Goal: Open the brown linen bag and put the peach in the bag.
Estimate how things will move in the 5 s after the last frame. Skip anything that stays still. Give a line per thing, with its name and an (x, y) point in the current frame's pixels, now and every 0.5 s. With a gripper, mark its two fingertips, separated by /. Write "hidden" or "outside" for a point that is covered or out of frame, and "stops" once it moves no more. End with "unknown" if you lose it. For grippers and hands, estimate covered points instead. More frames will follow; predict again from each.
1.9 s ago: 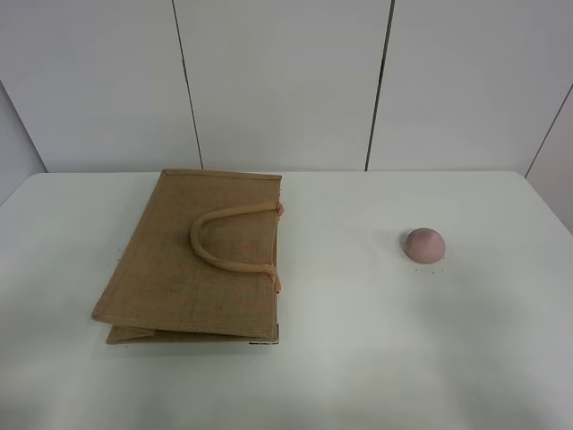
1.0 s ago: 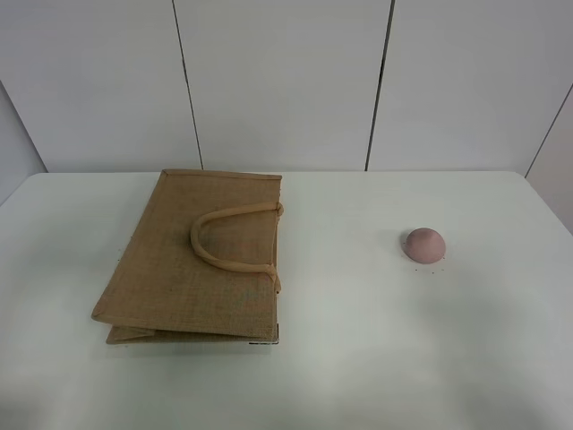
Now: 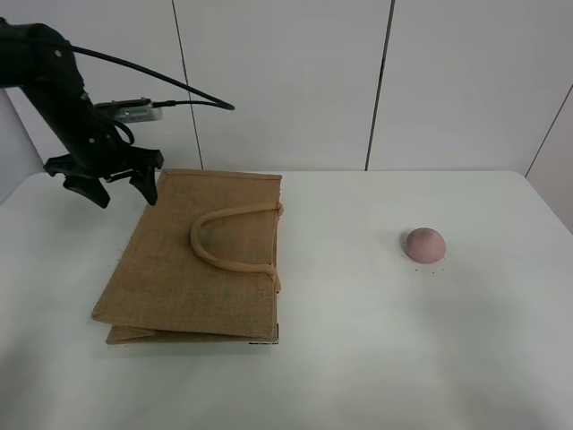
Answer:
brown linen bag: (199, 257) (199, 257) (199, 258) (200, 256) (200, 252) (200, 247) (201, 241) (201, 232) (209, 226) stops
left gripper: (104, 208)/(153, 205) (149, 226)/(195, 226) (173, 241)/(216, 242) (176, 217)/(212, 218) (175, 169)/(201, 170) (175, 120)/(189, 122) (168, 85)/(178, 88) (156, 60)/(167, 63) (150, 50)/(162, 53) stops
right gripper: outside outside outside outside outside outside outside (514, 251)/(571, 245) (452, 234)/(515, 225) (411, 253)/(462, 245) (410, 246)/(443, 240)

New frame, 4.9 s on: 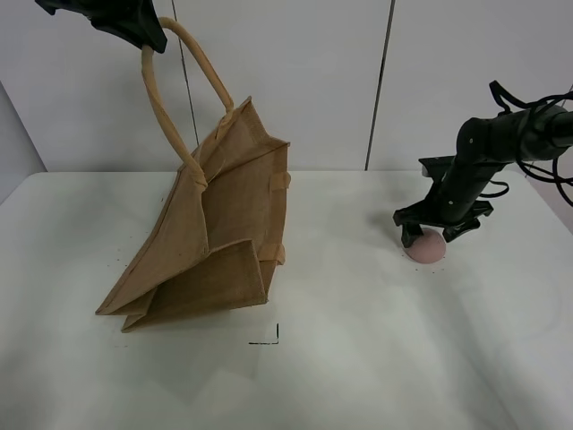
pink peach: (424, 245) (424, 243) (386, 170) (323, 138) (244, 182) (227, 206) (206, 227) stops
left gripper: (150, 50)/(162, 53) (150, 50)/(162, 53) (146, 42)/(157, 45) (142, 37)/(154, 39) stops
right gripper: (406, 247)/(447, 242) (421, 242)/(432, 235) (383, 170)/(396, 163) (320, 138)/(333, 130) (241, 179)/(251, 173) (215, 206)/(238, 196) (220, 209)/(260, 191) (297, 191)/(342, 178) (380, 170)/(429, 163) (419, 180)/(478, 174) (458, 202)/(525, 197)

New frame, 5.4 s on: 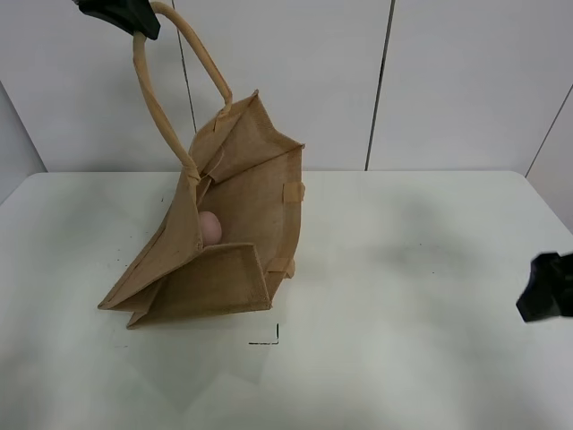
brown linen bag: (218, 221) (218, 221) (223, 235) (228, 251) (227, 257) stops
left gripper: (142, 37)/(154, 39) (142, 37)/(154, 39) (163, 83)/(174, 85) (190, 140)/(200, 143) (211, 203)/(221, 206) (189, 206)/(228, 209) (133, 201)/(175, 202) (78, 194)/(127, 192) (29, 224)/(68, 221) (0, 273)/(18, 271) outside

